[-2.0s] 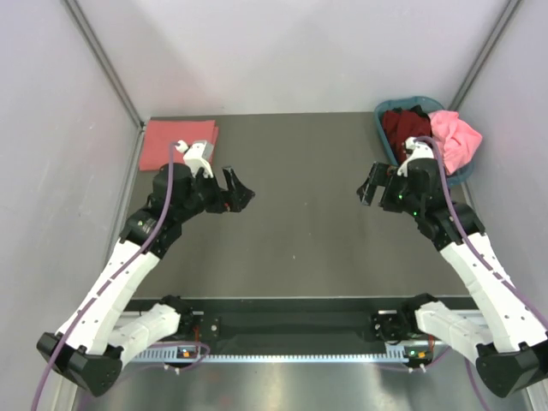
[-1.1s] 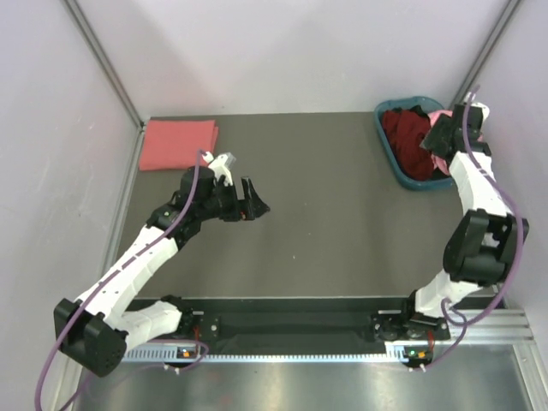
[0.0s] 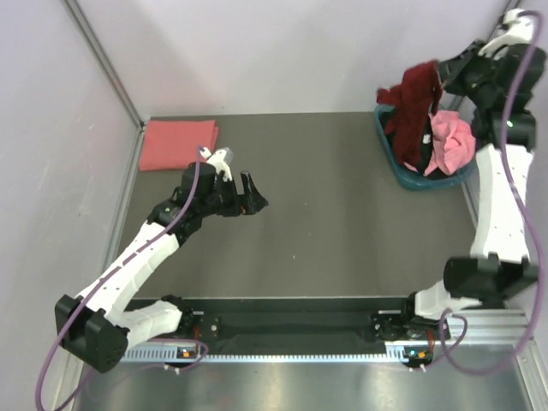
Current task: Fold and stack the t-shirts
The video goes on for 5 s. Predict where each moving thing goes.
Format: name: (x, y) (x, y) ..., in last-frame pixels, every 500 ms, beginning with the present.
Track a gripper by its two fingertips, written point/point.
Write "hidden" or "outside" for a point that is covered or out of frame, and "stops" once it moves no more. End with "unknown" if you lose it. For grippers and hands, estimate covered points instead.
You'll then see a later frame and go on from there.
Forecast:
dark red t-shirt: (412, 110) (353, 239) (358, 250) (359, 251) (360, 251) (345, 224) (311, 174) (315, 237) (315, 236) (317, 231) (294, 201)
robot's left gripper: (243, 204)/(267, 202) (228, 198)/(252, 193) (256, 231)/(277, 226) (299, 222)/(317, 219) (307, 263)/(327, 263) (309, 233)/(309, 233) (276, 211)/(276, 211) (256, 239)/(276, 235) (264, 224)/(280, 222) (273, 209)/(273, 209) (247, 182)/(247, 182)
robot's right gripper: (437, 65)/(437, 65) (356, 180)/(356, 180) (393, 220)/(394, 220) (400, 221)/(400, 221) (398, 219)/(398, 219) (368, 196)/(368, 196) (372, 191)/(372, 191) (366, 213)/(379, 218) (335, 189)/(347, 194) (341, 189)/(341, 189) (366, 159)/(366, 159)

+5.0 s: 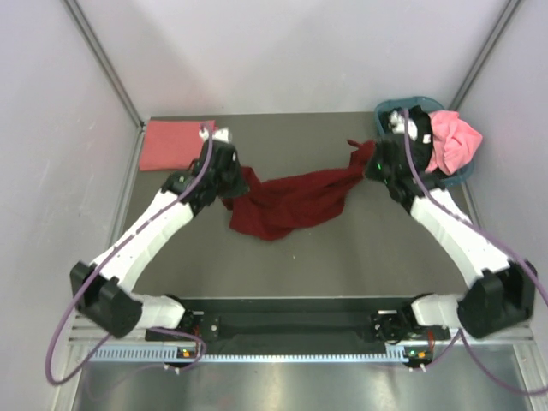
dark red t-shirt: (293, 199) (301, 222) stops
robot's left gripper: (245, 187)/(245, 187) (231, 246)/(243, 241) (232, 245)/(247, 238) (234, 246)/(247, 239) (264, 232)/(264, 232) (258, 258)/(273, 252) (249, 233)/(265, 227) (253, 230)/(267, 224) (262, 227)/(263, 227) (222, 206)/(222, 206) (221, 214)/(221, 214)
robot's right gripper: (368, 165)/(368, 165) (373, 235)/(382, 239) (371, 232)/(380, 236) (367, 232)/(375, 235) (367, 233)/(375, 236) (367, 234)/(375, 237) (365, 232)/(374, 236) (365, 232)/(373, 235) (365, 232)/(374, 236) (370, 224)/(384, 231) (372, 211)/(382, 215)

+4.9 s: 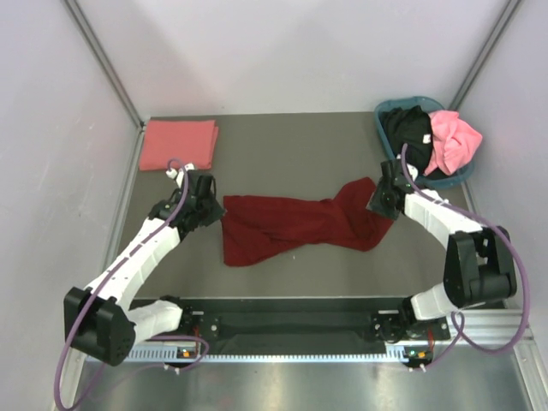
dark red t-shirt: (304, 222) (304, 222) (304, 222) (304, 222) (288, 203) (328, 178) (331, 267) (314, 264) (313, 262) (304, 241) (301, 234)
robot's left gripper: (221, 213)/(221, 213) (224, 217)/(224, 217) (226, 218)/(226, 218) (226, 218)/(226, 218) (207, 154)/(207, 154) (146, 132)/(146, 132) (176, 169)/(176, 169) (202, 203)/(202, 203) (209, 204)/(209, 204) (205, 203)/(205, 203) (206, 199)/(206, 199)
robot's right gripper: (372, 210)/(382, 215) (371, 218)/(380, 221) (364, 217)/(375, 219) (371, 219)/(375, 219) (393, 155)/(393, 155) (506, 150)/(506, 150) (408, 165)/(408, 165) (360, 175)/(375, 179) (358, 237)/(364, 238) (328, 193)/(332, 194) (334, 175)/(347, 178)

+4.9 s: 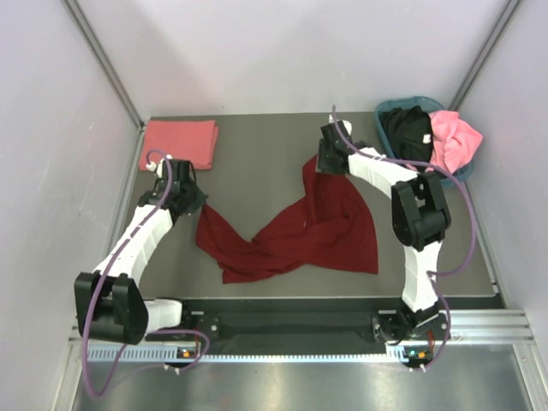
dark red t-shirt: (301, 234) (301, 234) (301, 234) (301, 233) (317, 218) (326, 209) (306, 178) (293, 106) (293, 151) (291, 201) (290, 213)
robot's left gripper: (203, 201)/(203, 201) (211, 203)/(211, 203) (216, 203)/(216, 203) (215, 202)/(215, 202) (175, 126)/(175, 126) (122, 137)/(122, 137) (169, 85)/(169, 85) (163, 26)/(163, 26) (161, 135)/(161, 135) (174, 213)/(174, 213) (187, 214)/(187, 214)
robot's right gripper: (321, 169)/(332, 171) (365, 237)/(376, 246) (371, 261)/(379, 272) (375, 259)/(375, 259) (418, 159)/(419, 159) (473, 171)/(473, 172) (400, 97)/(400, 97) (422, 31)/(422, 31) (418, 161)/(418, 161) (399, 249)/(399, 249) (396, 254)/(396, 254)

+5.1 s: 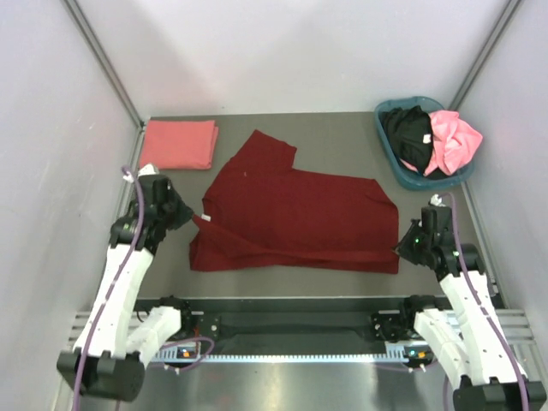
robot's left gripper: (191, 211)/(191, 211) (202, 210)/(202, 210) (201, 196)/(201, 196) (193, 185)/(208, 176) (199, 227)/(212, 219) (202, 255)/(214, 247) (205, 253)/(205, 253) (192, 242)/(192, 242) (189, 234)/(195, 230) (197, 228)/(203, 224) (206, 227)/(213, 222)
robot's right gripper: (396, 249)/(397, 249) (392, 241)/(392, 241) (396, 243)/(396, 243) (396, 231)/(404, 237) (392, 247)/(396, 250) (392, 252)/(396, 255) (394, 250)/(398, 252) (403, 247)/(407, 250) (386, 247)/(388, 248) (395, 259)/(397, 260) (394, 243)/(400, 246)

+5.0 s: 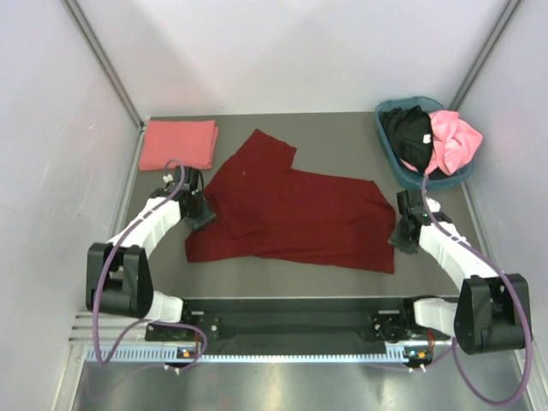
dark red t-shirt: (287, 212) (287, 212) (288, 210) (295, 208) (300, 207) (300, 207) (303, 209) (306, 212) stops
robot's left gripper: (206, 227)/(213, 222) (209, 218)/(216, 214) (213, 207)/(219, 202) (211, 200)/(218, 195) (214, 206)/(221, 201) (216, 236)/(223, 231) (220, 240)/(220, 240) (217, 232)/(217, 232) (214, 214)/(223, 208) (231, 214)/(239, 208) (231, 208)/(239, 203)
robot's right gripper: (396, 245)/(402, 248) (381, 248)/(384, 249) (375, 234)/(377, 235) (403, 226)/(406, 227) (416, 235)/(421, 239) (412, 242)/(418, 250) (416, 250)/(416, 251) (421, 260)/(422, 261) (411, 241)/(418, 247) (349, 221)/(360, 223) (308, 224)/(319, 222)

